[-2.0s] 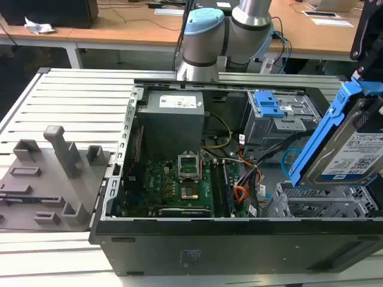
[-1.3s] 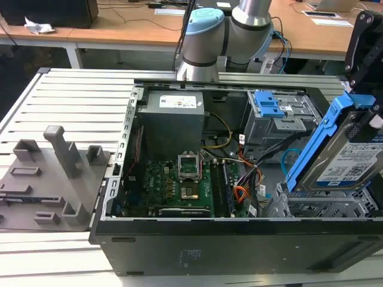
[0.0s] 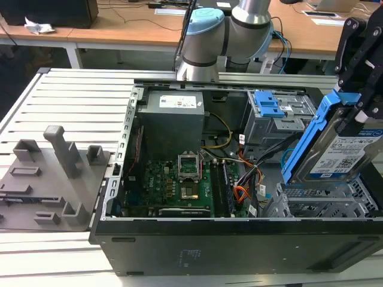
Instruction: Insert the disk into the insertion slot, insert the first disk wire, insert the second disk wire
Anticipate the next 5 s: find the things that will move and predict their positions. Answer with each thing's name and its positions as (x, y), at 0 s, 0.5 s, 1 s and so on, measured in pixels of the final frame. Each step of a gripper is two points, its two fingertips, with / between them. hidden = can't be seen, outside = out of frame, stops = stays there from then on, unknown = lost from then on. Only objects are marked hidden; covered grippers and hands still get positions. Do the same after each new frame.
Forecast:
hard disk in blue caddy: (336, 141) (332, 147) (331, 150) (331, 150) (334, 150) (337, 154) (335, 158) (332, 162) (330, 165) (329, 167) (327, 170)
gripper: (337, 114)/(348, 128) (333, 119)/(344, 133) (329, 126)/(339, 140) (330, 125)/(340, 140) (333, 124)/(343, 138) (337, 127)/(347, 142) (337, 131)/(347, 146) (333, 136)/(342, 151) (331, 139)/(339, 154) (329, 141)/(338, 156) (328, 143)/(336, 158)

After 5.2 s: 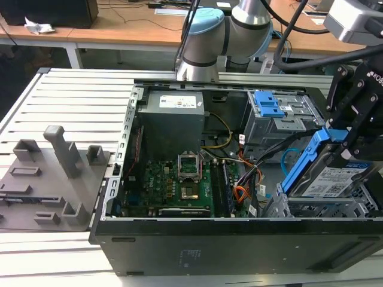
hard disk in blue caddy: (327, 170) (316, 186) (305, 203) stops
gripper: (327, 144)/(335, 159) (325, 147)/(334, 161) (325, 145)/(335, 163) (328, 153)/(330, 155) (329, 154)/(329, 154) (336, 153)/(336, 154) (332, 160)/(332, 160) (329, 163)/(329, 163) (328, 164)/(328, 165) (327, 165)/(327, 166) (326, 167)/(326, 167)

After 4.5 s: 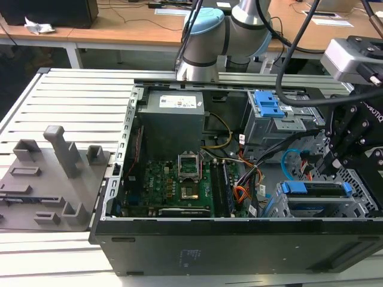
gripper: (327, 165)/(327, 166) (326, 167)/(326, 167) (325, 168)/(325, 169) (325, 168)/(325, 169) (325, 168)/(325, 169) (323, 166)/(326, 172) (321, 162)/(329, 176) (323, 162)/(331, 176) (333, 161)/(341, 174) (336, 154)/(344, 167) (332, 147)/(340, 159)

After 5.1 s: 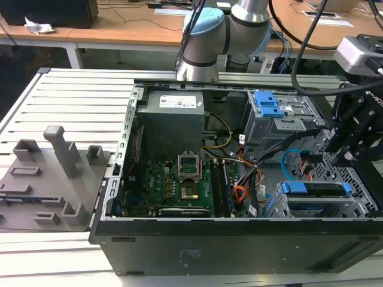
gripper: (331, 147)/(339, 159) (322, 146)/(328, 158) (316, 148)/(323, 160) (316, 149)/(322, 161) (316, 150)/(321, 159) (318, 154)/(319, 156) (318, 154)/(319, 156) (318, 154)/(319, 157) (318, 154)/(319, 157) (321, 154)/(322, 157) (321, 154)/(323, 157)

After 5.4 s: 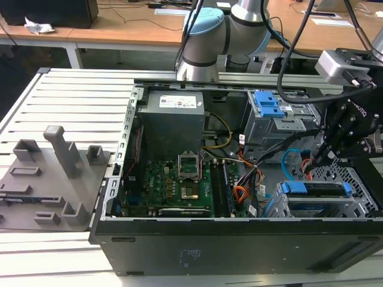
red-orange disk wire with black connector: (309, 167) (309, 168) (310, 169) (311, 171) (312, 172) (312, 173) (313, 174) (314, 175) stops
gripper: (321, 155)/(323, 158) (322, 157)/(324, 160) (323, 160)/(325, 163) (323, 161)/(325, 164) (326, 166)/(328, 169) (327, 167)/(328, 170) (328, 169)/(329, 172) (328, 170)/(330, 173) (329, 171)/(331, 174) (330, 173)/(332, 176) (331, 175)/(333, 178)

